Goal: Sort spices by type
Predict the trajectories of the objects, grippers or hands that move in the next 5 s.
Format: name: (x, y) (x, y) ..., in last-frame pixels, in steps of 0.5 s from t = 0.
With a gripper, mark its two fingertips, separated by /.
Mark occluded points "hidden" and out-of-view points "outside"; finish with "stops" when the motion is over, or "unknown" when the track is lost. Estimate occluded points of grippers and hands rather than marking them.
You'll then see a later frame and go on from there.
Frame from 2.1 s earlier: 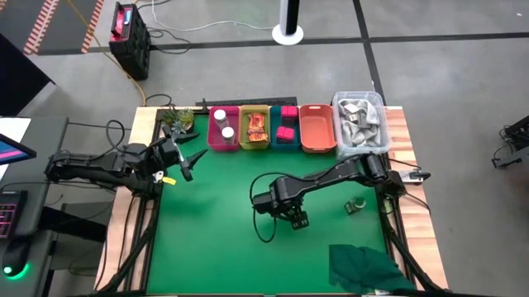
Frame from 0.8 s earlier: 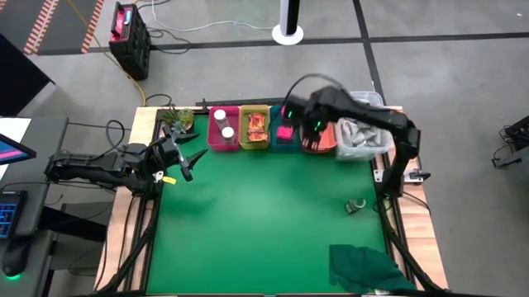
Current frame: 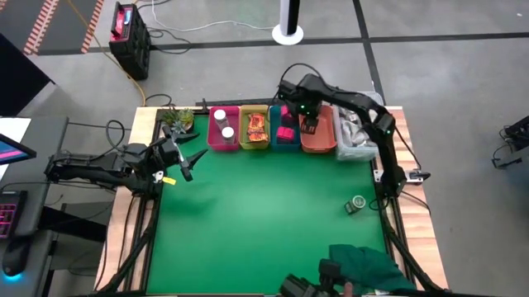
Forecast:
robot's right gripper: (314, 123)/(317, 112) (313, 126)/(315, 115) (315, 128)/(317, 116) (315, 125)/(318, 112) (312, 162)/(313, 146) (344, 188)/(347, 173) (354, 205)/(357, 183) (357, 214)/(357, 192) (357, 215)/(356, 194) (356, 213)/(355, 198) (343, 209)/(341, 197)

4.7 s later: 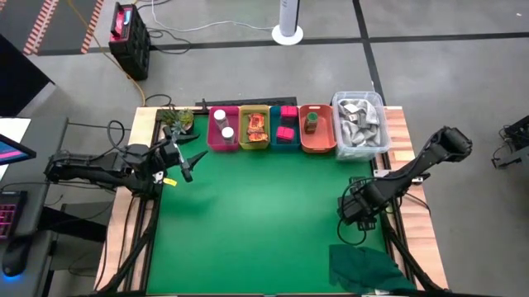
robot's left gripper: (202, 136)/(209, 150) (202, 135)/(208, 150) (202, 135)/(208, 150) (202, 135)/(208, 150) (202, 136)/(208, 150) (202, 136)/(209, 150) (202, 136)/(209, 151) (202, 136)/(209, 151) (204, 137)/(211, 151) (211, 150)/(216, 164) (205, 157)/(210, 171)
robot's right gripper: (355, 213)/(353, 200) (332, 196)/(330, 184) (318, 165)/(318, 152) (316, 143)/(315, 131) (319, 142)/(318, 130) (318, 147)/(317, 135) (322, 152)/(320, 135) (319, 144)/(319, 125) (302, 145)/(309, 127) (316, 158)/(323, 141) (326, 167)/(331, 149)

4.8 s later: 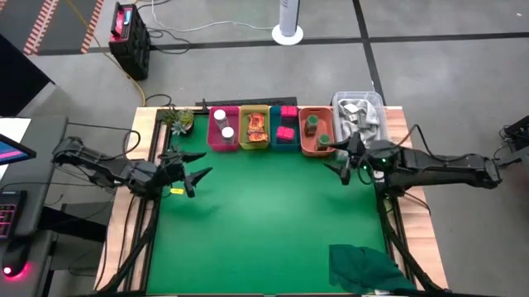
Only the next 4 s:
robot's left gripper: (208, 155)/(213, 168) (202, 160)/(205, 175) (202, 171)/(202, 187) (204, 179)/(202, 195) (207, 183)/(205, 198) stops
robot's right gripper: (321, 162)/(328, 144) (333, 164)/(338, 146) (338, 161)/(342, 144) (339, 157)/(344, 140) (337, 161)/(343, 143) stops

